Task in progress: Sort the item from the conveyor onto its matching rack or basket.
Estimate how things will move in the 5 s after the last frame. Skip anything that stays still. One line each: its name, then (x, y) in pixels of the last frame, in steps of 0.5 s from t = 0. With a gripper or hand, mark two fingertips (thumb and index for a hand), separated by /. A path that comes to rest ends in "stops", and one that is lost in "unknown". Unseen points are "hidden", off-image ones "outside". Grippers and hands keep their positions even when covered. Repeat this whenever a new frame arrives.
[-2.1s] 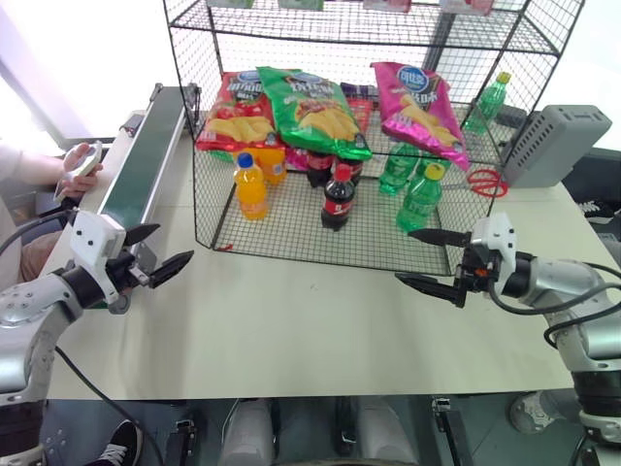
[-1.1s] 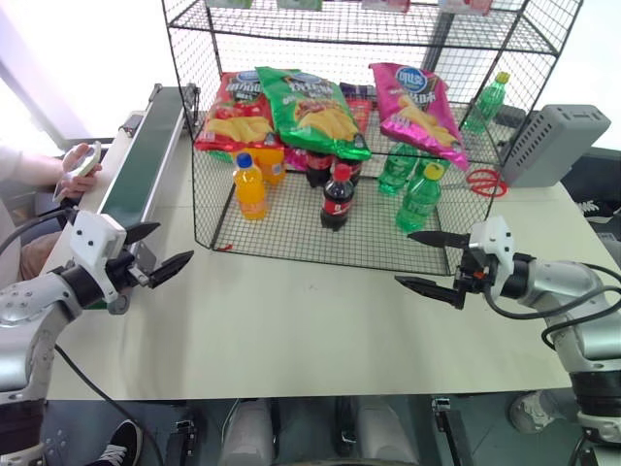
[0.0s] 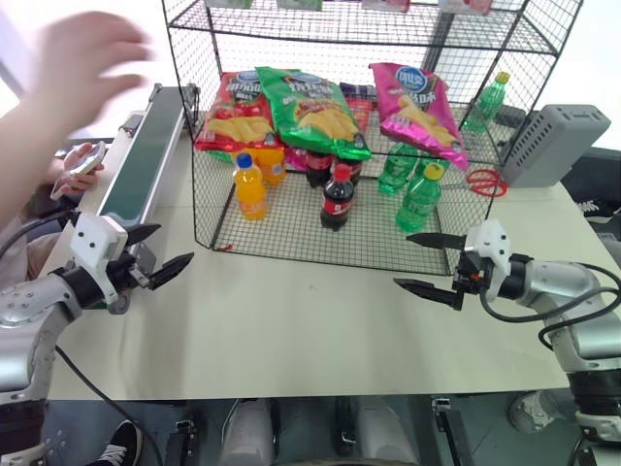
pink chip bag: (417, 113) (419, 112) (320, 113) (70, 118) (124, 68) (153, 82) (159, 109) (147, 132) (131, 163) (114, 199) (95, 244)
left gripper: (162, 225)/(194, 252) (164, 226)/(196, 254) (167, 227)/(199, 255) (171, 228)/(203, 255) (171, 227)/(203, 255) (175, 236)/(204, 264) (175, 243)/(203, 273) (140, 243)/(174, 277) (73, 252)/(118, 288) (20, 281)/(67, 315) (38, 281)/(64, 314)
right gripper: (406, 238)/(393, 280) (404, 238)/(392, 280) (402, 237)/(390, 280) (402, 235)/(389, 278) (399, 235)/(387, 277) (397, 235)/(385, 277) (393, 233)/(381, 276) (365, 231)/(356, 273) (325, 234)/(319, 277) (312, 243)/(309, 288) (312, 243)/(309, 288)
hand on the right: (145, 81)/(152, 54) (328, 98)/(348, 84) (386, 100)/(406, 92) outside (87, 37)/(101, 29) (151, 74)/(161, 76) (162, 112)/(174, 113) (135, 128)/(147, 122) outside outside outside

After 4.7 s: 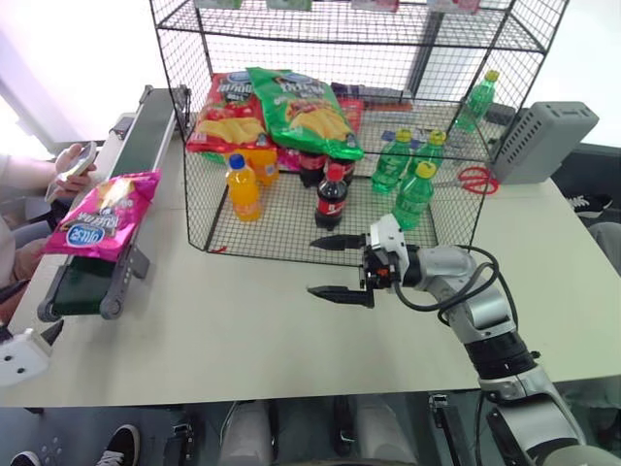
pink chip bag: (106, 216) (88, 263) (94, 283) (134, 265) (175, 247) (227, 250) (255, 254) (270, 246) (350, 198) (419, 132) (435, 103)
left gripper: (30, 280)/(64, 319) (43, 282)/(64, 310) (73, 281)/(80, 292) (120, 265)/(129, 274) (167, 249)/(178, 255) (208, 250)/(217, 255) (229, 249)/(237, 252) (223, 240)/(240, 259) (218, 219)/(239, 249) (221, 206)/(242, 236) (225, 205)/(247, 236)
right gripper: (310, 244)/(307, 289) (314, 243)/(310, 288) (319, 245)/(317, 289) (326, 252)/(330, 293) (333, 259)/(343, 297) (334, 269)/(344, 304) (332, 277)/(337, 305) (330, 279)/(331, 291) (386, 243)/(383, 249) (441, 185)/(436, 190) (467, 147)/(463, 153)
hand on the left: (80, 146)/(96, 167) (79, 146)/(95, 168) (73, 147)/(90, 167) (60, 148)/(77, 166) (47, 149)/(64, 165) (45, 148)/(62, 165) (45, 149)/(62, 164) (46, 148)/(64, 163) (52, 146)/(71, 162) stops

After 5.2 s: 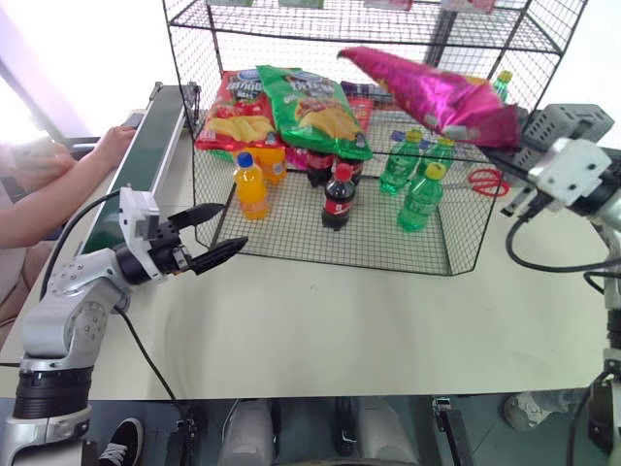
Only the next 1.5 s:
pink chip bag: (437, 99) (435, 88) (414, 104) (407, 108)
right gripper: (475, 138)/(472, 144) (470, 110)/(464, 116) (453, 110)/(438, 133) (450, 116)/(416, 162)

